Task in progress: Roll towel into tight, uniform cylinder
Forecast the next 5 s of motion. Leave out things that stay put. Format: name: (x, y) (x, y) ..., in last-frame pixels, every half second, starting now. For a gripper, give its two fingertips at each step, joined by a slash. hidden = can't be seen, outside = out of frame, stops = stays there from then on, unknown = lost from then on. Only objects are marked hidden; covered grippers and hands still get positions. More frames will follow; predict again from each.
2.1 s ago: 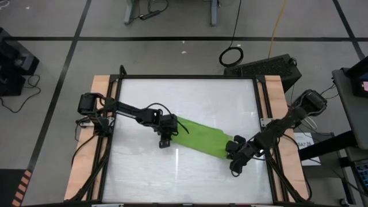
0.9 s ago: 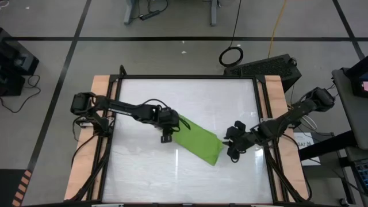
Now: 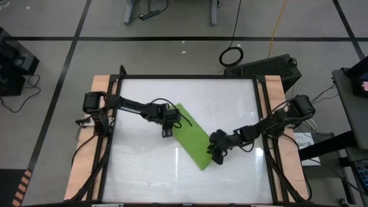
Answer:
green folded towel: (191, 136) (186, 130) (185, 129) (186, 129) (187, 129) (189, 126) (187, 127) (185, 127) (182, 128) (186, 130) (187, 129)
robot's left gripper: (169, 119)/(170, 124) (175, 105)/(176, 110) (185, 126)/(185, 131) (184, 127)/(184, 133) (184, 126)/(185, 131) (185, 124)/(186, 129) (186, 122)/(187, 128) (187, 128)/(188, 134) (189, 133)/(189, 139) (190, 131)/(191, 136) (191, 131)/(192, 136)
robot's right gripper: (206, 153)/(207, 149) (204, 154)/(204, 150) (211, 146)/(212, 142) (204, 145)/(204, 141) (202, 155)/(201, 151) (202, 155)/(202, 152) (204, 149)/(205, 145) (200, 150)/(200, 144) (191, 160)/(190, 154) (187, 165)/(186, 162) (193, 162)/(192, 158)

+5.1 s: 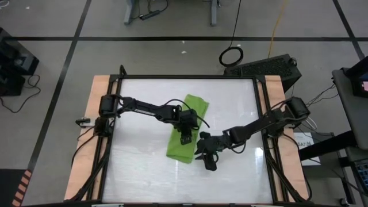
robot's left gripper: (190, 131)/(191, 136) (191, 136)/(191, 142) (188, 144)/(187, 150) (192, 145)/(191, 151) (193, 153)/(192, 160) (194, 150)/(194, 157) (192, 155)/(192, 162) (192, 156)/(192, 159) (192, 153)/(192, 156) (193, 157)/(193, 157) (186, 162)/(186, 162)
robot's right gripper: (195, 159)/(195, 155) (202, 157)/(202, 153) (210, 160)/(210, 156) stops

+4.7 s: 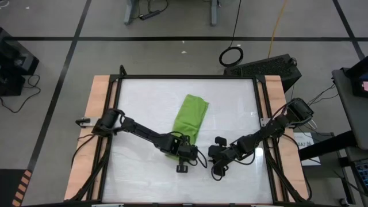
robot's left gripper: (191, 156)/(191, 157) (187, 162)/(187, 162) (187, 164)/(187, 164) (187, 169)/(187, 170) (191, 165)/(188, 172) (182, 155)/(178, 162) (170, 153)/(167, 160) (167, 155)/(163, 162) (169, 154)/(165, 161) (169, 156)/(166, 163) (173, 157)/(170, 164)
robot's right gripper: (209, 161)/(209, 157) (209, 161)/(209, 157) (205, 146)/(207, 143) (200, 141)/(202, 137) (205, 145)/(206, 141) (207, 157)/(206, 151) (203, 164)/(200, 154) (193, 173)/(190, 165) (192, 171)/(190, 166) (192, 167)/(192, 166) (194, 165)/(194, 165)

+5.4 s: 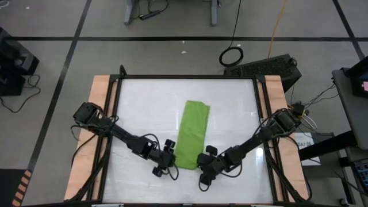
robot's left gripper: (176, 157)/(173, 164) (176, 161)/(173, 166) (176, 164)/(175, 167) (177, 167)/(177, 167) (177, 166)/(177, 166) (175, 166)/(175, 166) (177, 162)/(177, 162) (177, 161)/(177, 161) stops
robot's right gripper: (198, 166)/(198, 166) (198, 166)/(198, 166) (198, 167)/(198, 167) (201, 170)/(201, 170) (205, 174)/(205, 174) (205, 172)/(207, 165) (206, 176)/(204, 169) (207, 179)/(204, 174) (200, 179)/(196, 175) (200, 172)/(197, 167) (199, 169)/(197, 164)

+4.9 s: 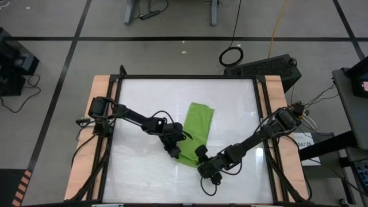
robot's left gripper: (177, 158)/(177, 158) (177, 159)/(177, 159) (177, 159)/(177, 161) (178, 162)/(175, 168) (181, 160)/(178, 165) (178, 154)/(175, 159) (177, 157)/(174, 162) (178, 155)/(177, 158) (177, 163)/(176, 163) stops
robot's right gripper: (199, 169)/(197, 164) (201, 168)/(199, 163) (199, 163)/(199, 163) (199, 165)/(199, 164) (199, 165)/(199, 165) (199, 165)/(199, 165) (199, 165)/(199, 165) (199, 166)/(199, 165) (201, 169)/(201, 168) (205, 170)/(204, 163) (205, 175)/(203, 168)

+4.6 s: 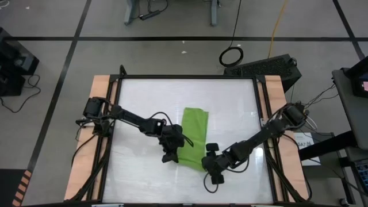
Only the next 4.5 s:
robot's left gripper: (178, 162)/(178, 162) (177, 163)/(177, 163) (176, 163)/(176, 163) (176, 162)/(176, 162) (175, 164)/(175, 164) (173, 169)/(173, 169) (170, 168)/(170, 169) (175, 163)/(173, 168) (177, 169)/(174, 174) (177, 172)/(175, 176)
robot's right gripper: (206, 171)/(204, 163) (205, 174)/(203, 167) (203, 176)/(201, 170) (203, 176)/(201, 169) (200, 169)/(200, 166) (200, 169)/(200, 169) (202, 173)/(202, 173) (202, 175)/(202, 175) (201, 174)/(201, 174) (198, 170)/(198, 170)

